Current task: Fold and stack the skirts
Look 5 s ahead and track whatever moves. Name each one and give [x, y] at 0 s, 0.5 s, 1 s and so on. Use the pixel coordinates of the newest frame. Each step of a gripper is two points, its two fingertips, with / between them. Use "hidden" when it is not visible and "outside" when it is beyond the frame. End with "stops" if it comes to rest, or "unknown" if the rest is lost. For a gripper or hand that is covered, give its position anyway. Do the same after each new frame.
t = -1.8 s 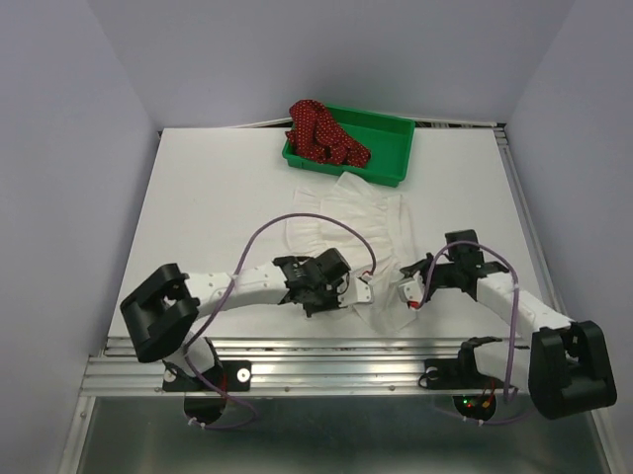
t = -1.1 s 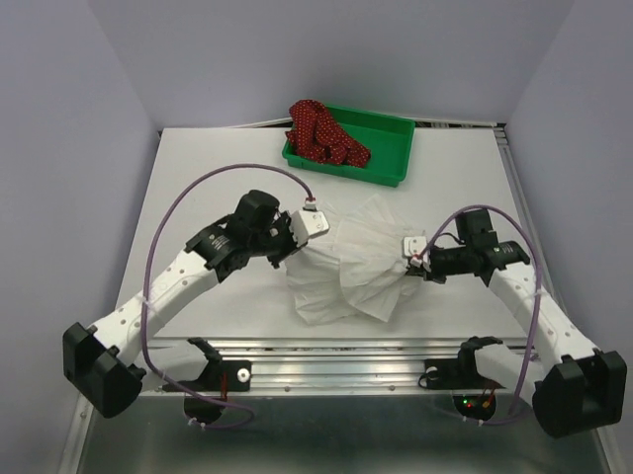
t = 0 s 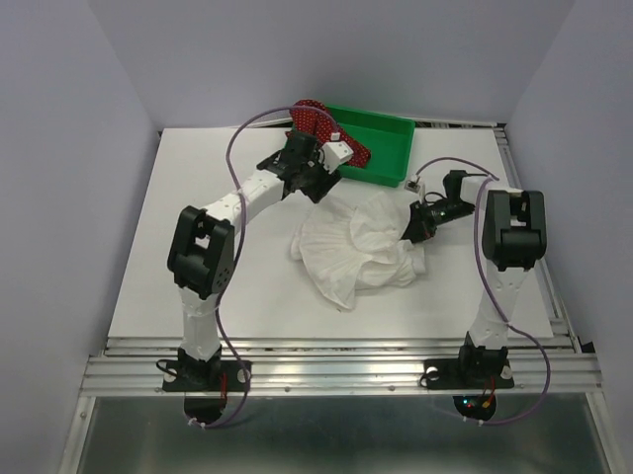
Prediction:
white skirt: [356, 247] [352, 252] [354, 252] [346, 244] [343, 239] [342, 231] [341, 231] [339, 243] [334, 261] [336, 274] [343, 285]
robot's left gripper: [315, 179]/[327, 194] [304, 214]/[317, 228] [309, 238]/[319, 246] [297, 197]/[308, 214] [361, 223]/[373, 257] [372, 262]/[383, 292] [369, 268]/[378, 294] [362, 292]/[362, 293] [358, 311]/[358, 311] [364, 279]/[364, 280] [349, 279]/[349, 280]
robot's right gripper: [399, 244]/[399, 244] [393, 261]/[393, 261] [397, 237]/[413, 238] [396, 246]/[403, 249] [390, 240]/[395, 244] [387, 255]/[390, 258] [385, 260]/[385, 260] [385, 218]/[394, 223] [339, 242]/[344, 243] [346, 272]/[348, 272] [348, 267]/[352, 266]

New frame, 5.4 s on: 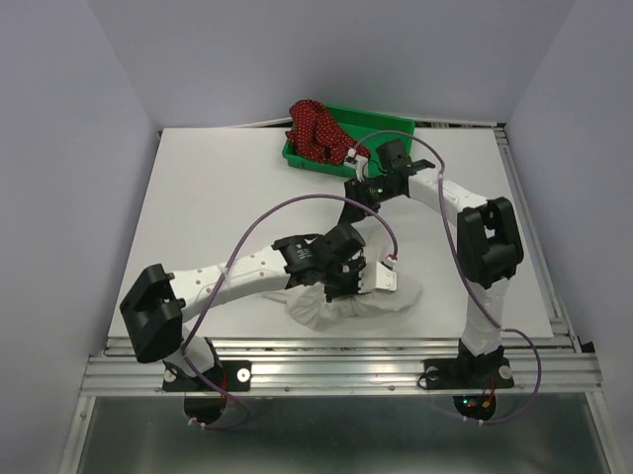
white skirt: [346, 286] [346, 286] [336, 281] [336, 278] [334, 274] [336, 278] [336, 278] [336, 278] [341, 272] [345, 266] [356, 259]
robot's left gripper: [354, 295]/[353, 295] [352, 288]/[352, 289] [345, 256]/[345, 257] [348, 243]/[348, 244] [343, 245]/[343, 247] [339, 217]/[343, 248] [327, 193]/[340, 221] [334, 251]/[338, 255] [329, 246]/[335, 245] [292, 176]/[315, 188] [262, 182]/[289, 190]
robot's right gripper: [338, 225]/[345, 221] [341, 245]/[341, 245] [339, 254]/[339, 254] [340, 255]/[340, 255] [339, 249]/[341, 249] [343, 214]/[353, 214] [375, 185]/[382, 184] [349, 255]/[351, 256] [341, 248]/[349, 251] [337, 226]/[356, 218] [339, 268]/[360, 257]

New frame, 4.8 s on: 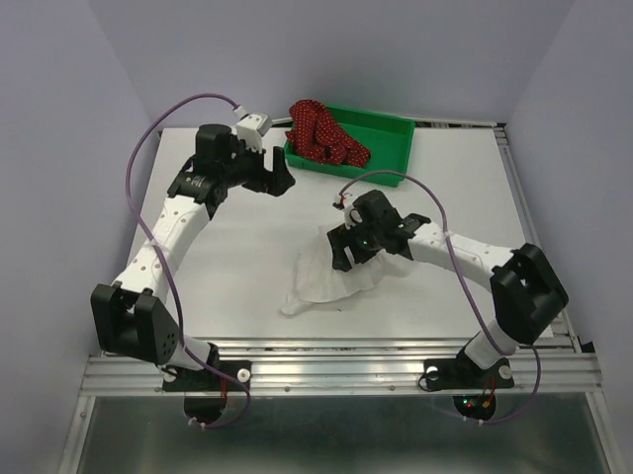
white skirt: [342, 269] [376, 245] [448, 222] [451, 172] [458, 164] [462, 161] stops
red polka-dot skirt: [324, 136] [324, 136] [324, 136] [324, 136] [324, 136] [324, 136] [324, 136] [324, 136] [324, 136] [324, 136] [337, 114]
robot's left gripper: [268, 171]/[294, 180] [258, 181]/[285, 190] [263, 184]/[288, 194] [264, 188]/[288, 198] [265, 193]/[289, 202] [248, 178]/[276, 190] [244, 189]/[272, 200] [244, 193]/[271, 206] [249, 206]/[274, 217] stops
robot's right gripper: [334, 264]/[354, 252] [368, 247]/[391, 238] [451, 223]/[478, 214] [447, 176]/[471, 167] [445, 165]/[470, 158] [467, 93]/[501, 83] [437, 199]/[464, 195] [355, 173]/[379, 164] [326, 150]/[349, 140] [336, 153]/[336, 153] [341, 82]/[341, 82]

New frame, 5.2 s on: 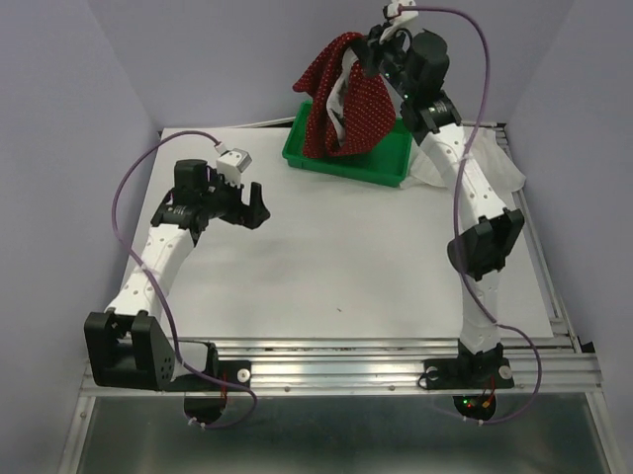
red polka-dot skirt: [345, 100] [340, 142] [335, 185] [331, 219] [330, 218] [329, 219] [329, 221] stops
robot's left gripper: [243, 203]/[269, 214] [240, 180]/[263, 196] [249, 211]/[268, 230] [259, 213]/[276, 225] [280, 184]/[296, 200] [287, 183]/[295, 193] [285, 187]/[293, 202] [284, 189]/[291, 204] [283, 187]/[288, 199] [283, 190]/[287, 199] [283, 203]/[287, 213]
robot's right gripper: [352, 38]/[352, 38] [367, 4]/[367, 4] [338, 164]/[338, 164] [301, 190]/[301, 190] [292, 176]/[292, 176] [290, 184]/[290, 183] [289, 189]/[290, 188] [291, 193]/[291, 193] [290, 195]/[290, 194] [287, 197]/[287, 196] [291, 192]/[291, 192]

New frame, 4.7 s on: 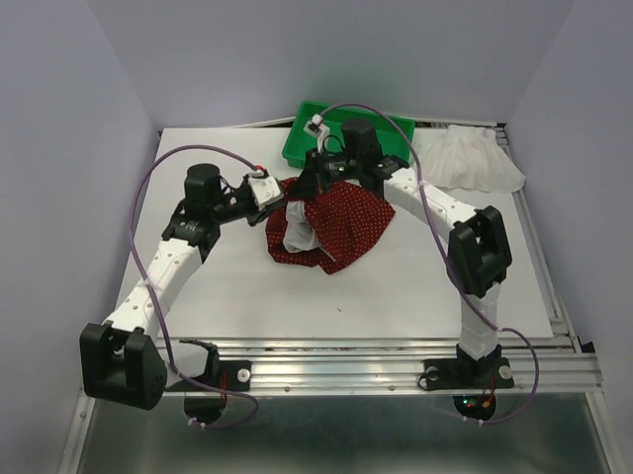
red polka-dot skirt: [329, 224] [329, 225] [329, 226] [329, 227] [329, 227] [327, 227] [324, 225] [320, 222] [315, 217] [313, 209] [314, 200]
robot's left gripper: [281, 192]/[285, 202] [279, 202]/[283, 211] [282, 197]/[287, 207] [285, 199]/[289, 209] [290, 205]/[290, 205] [290, 188]/[290, 188] [277, 192]/[277, 192] [271, 190]/[271, 190] [261, 185]/[261, 185] [239, 161]/[239, 161] [244, 185]/[244, 185]
robot's right gripper: [288, 193]/[288, 193] [290, 197]/[291, 197] [291, 203]/[291, 203] [290, 201]/[290, 201] [291, 204]/[291, 205] [350, 166]/[361, 171] [350, 249]/[361, 242] [327, 271]/[344, 258] [360, 237]/[360, 237] [384, 166]/[384, 166] [401, 180]/[401, 180]

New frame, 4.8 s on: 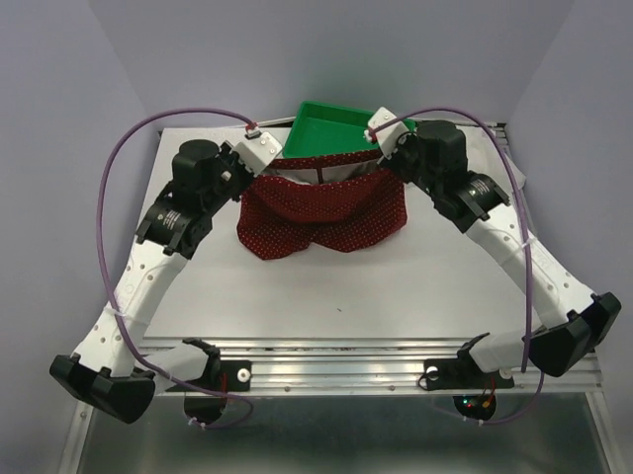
red polka-dot skirt: [320, 204] [305, 194] [270, 151] [263, 164] [284, 220] [308, 244] [318, 252] [320, 254] [326, 253] [329, 251] [325, 255]
robot's left gripper: [244, 163]/[244, 163] [226, 159]/[226, 159] [182, 98]/[182, 98] [161, 113]/[161, 113] [222, 271]/[222, 271] [214, 269]/[220, 290] [223, 247]/[229, 262] [224, 249]/[227, 257] [248, 270]/[247, 276] [303, 308]/[300, 313] [308, 281]/[304, 297]
robot's right gripper: [398, 147]/[398, 147] [398, 144]/[398, 144] [345, 94]/[345, 94] [344, 81]/[344, 81] [370, 260]/[370, 260] [404, 284]/[406, 263] [412, 263]/[417, 234] [393, 268]/[399, 257] [401, 261]/[407, 249] [391, 222]/[397, 208] [392, 233]/[401, 212]

